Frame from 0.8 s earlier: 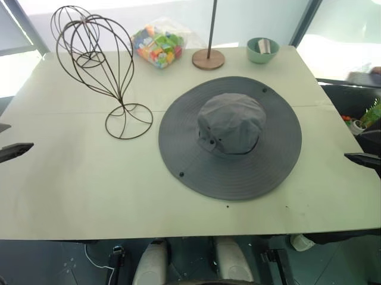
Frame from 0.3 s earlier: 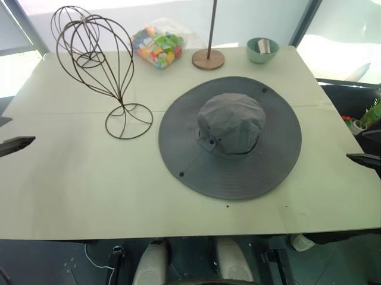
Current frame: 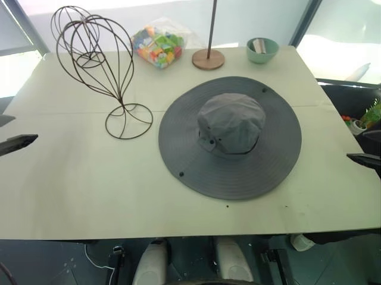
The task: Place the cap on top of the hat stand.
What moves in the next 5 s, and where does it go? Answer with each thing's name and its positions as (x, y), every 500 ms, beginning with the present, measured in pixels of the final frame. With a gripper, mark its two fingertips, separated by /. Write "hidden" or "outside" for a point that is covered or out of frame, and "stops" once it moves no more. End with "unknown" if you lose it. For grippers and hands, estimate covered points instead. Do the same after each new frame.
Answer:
grey wide-brimmed hat: (230, 137) (230, 137) (230, 137) (227, 137) (219, 131) (218, 126) (235, 97) (230, 49) (215, 17) (164, 4) (107, 2)
black wire hat stand: (105, 75) (105, 75) (105, 75) (105, 75) (105, 75) (105, 75) (105, 75) (105, 75) (98, 74) (94, 73) (85, 72)
left gripper: (15, 118)/(39, 136) (77, 109)/(89, 134) (118, 113)/(124, 140) (136, 114)/(141, 141) (137, 112)/(142, 138) (135, 112)/(142, 138) (107, 99)/(119, 122) (79, 91)/(97, 111) (56, 86)/(77, 103) (22, 75)/(43, 90) outside
right gripper: (362, 134)/(346, 155) (354, 135)/(333, 160) (312, 151)/(301, 174) (281, 152)/(276, 177) (251, 147)/(251, 162) (242, 149)/(244, 154) (268, 114)/(268, 118) (286, 37)/(285, 41) (271, 7)/(270, 10) outside outside

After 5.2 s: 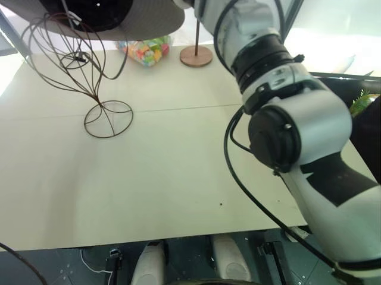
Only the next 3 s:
grey wide-brimmed hat: (89, 1) (79, 26) (71, 59) (69, 75) (67, 80) (65, 80) (63, 81)
right gripper: outside outside (98, 61)/(99, 65) (106, 71)/(108, 76) (115, 93)/(117, 97) (117, 79)/(119, 109) (182, 84)/(177, 116)

